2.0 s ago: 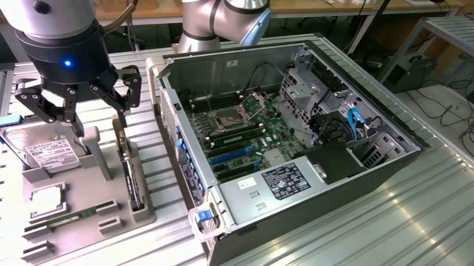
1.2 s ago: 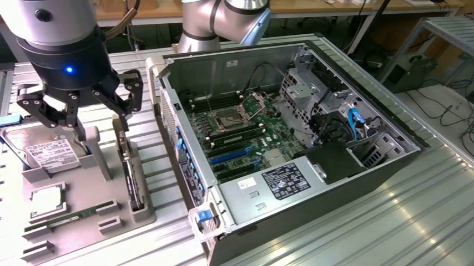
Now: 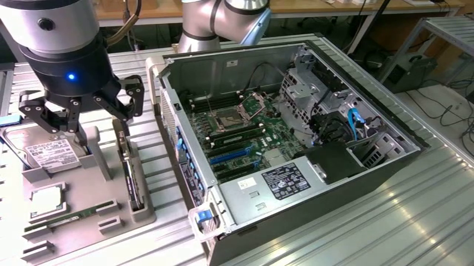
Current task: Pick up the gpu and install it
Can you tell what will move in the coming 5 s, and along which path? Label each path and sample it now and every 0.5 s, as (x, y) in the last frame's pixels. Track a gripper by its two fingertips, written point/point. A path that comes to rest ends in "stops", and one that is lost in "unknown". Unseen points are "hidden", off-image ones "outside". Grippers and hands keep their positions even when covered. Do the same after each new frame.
gripper: (126, 134)/(87, 142) (126, 135)/(88, 144) (126, 137)/(89, 146) (127, 139)/(89, 148) (128, 142)/(90, 151) (131, 147)/(95, 156) (136, 149)/(100, 158) (136, 151)/(101, 160) stops

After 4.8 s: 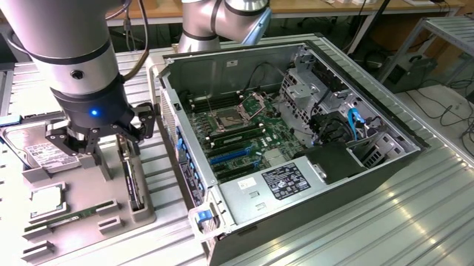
gripper: (136, 152)/(102, 161) (137, 155)/(103, 163) (137, 158)/(104, 166) (138, 161)/(105, 169) (140, 165)/(107, 174) (143, 167)/(111, 176) (144, 169)/(113, 178) (145, 172)/(114, 181) (145, 173)/(114, 181) stops

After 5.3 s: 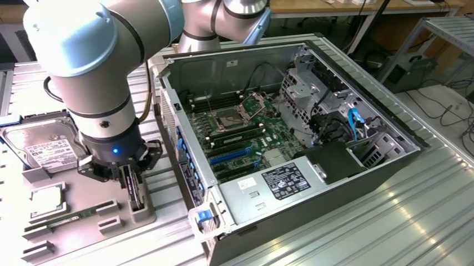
graphics card: (129, 166) (127, 163) (125, 159) (123, 155) (122, 152) (121, 151) (121, 150) (120, 148) (120, 146) stops
gripper: (140, 180)/(125, 184) (137, 178)/(127, 181) (133, 165)/(123, 168) (133, 164)/(122, 167) (132, 163)/(121, 165) (132, 161)/(121, 164) (132, 160)/(120, 163) (131, 159)/(120, 161) (131, 157)/(119, 160) (130, 155)/(119, 158) (129, 153)/(118, 156)

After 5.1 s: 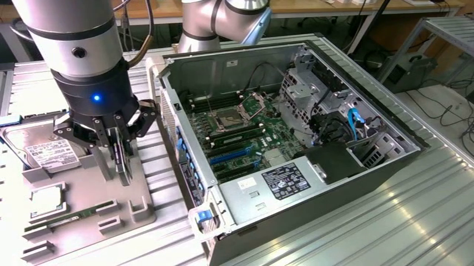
graphics card: (118, 143) (118, 141) (118, 140) (117, 137) (116, 134) (115, 130) (114, 127) (112, 121) (110, 117) (109, 113) (107, 108)
gripper: (129, 153)/(118, 155) (129, 151)/(117, 154) (128, 150)/(117, 153) (128, 148)/(116, 151) (127, 145)/(115, 148) (126, 142)/(114, 145) (125, 139)/(112, 142) (123, 133)/(110, 136) (122, 129)/(109, 132) (120, 125)/(107, 128) (119, 120)/(105, 123)

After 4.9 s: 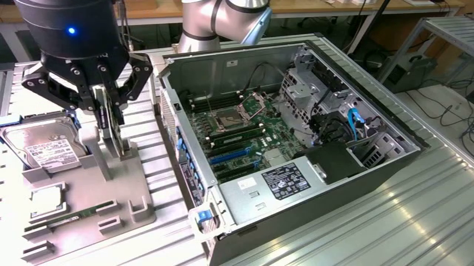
graphics card: (107, 109) (105, 103) (102, 98) (100, 92) (98, 87) (98, 87) (100, 87) (104, 87) (106, 86) (108, 86) (111, 85)
gripper: (119, 121)/(105, 124) (118, 117)/(104, 119) (116, 112)/(102, 115) (115, 107)/(100, 110) (114, 103)/(98, 106) (114, 103)/(98, 106) (115, 103)/(100, 105) (118, 102)/(103, 105) (120, 102)/(105, 104) (122, 102)/(107, 104) (124, 101)/(109, 104)

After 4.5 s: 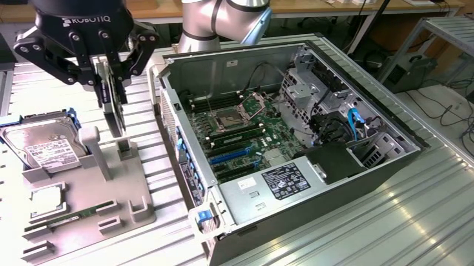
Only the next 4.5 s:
graphics card: (108, 86) (111, 85) (115, 84) (118, 83) (124, 82) (129, 81) (133, 81) (136, 80) (138, 80) (141, 79)
gripper: (122, 102)/(107, 104) (124, 101)/(109, 104) (127, 101)/(112, 103) (130, 100)/(116, 103) (134, 99)/(120, 102) (138, 99)/(124, 101) (142, 98)/(128, 100) (144, 98)/(130, 100) (146, 97)/(132, 100) (148, 97)/(135, 99)

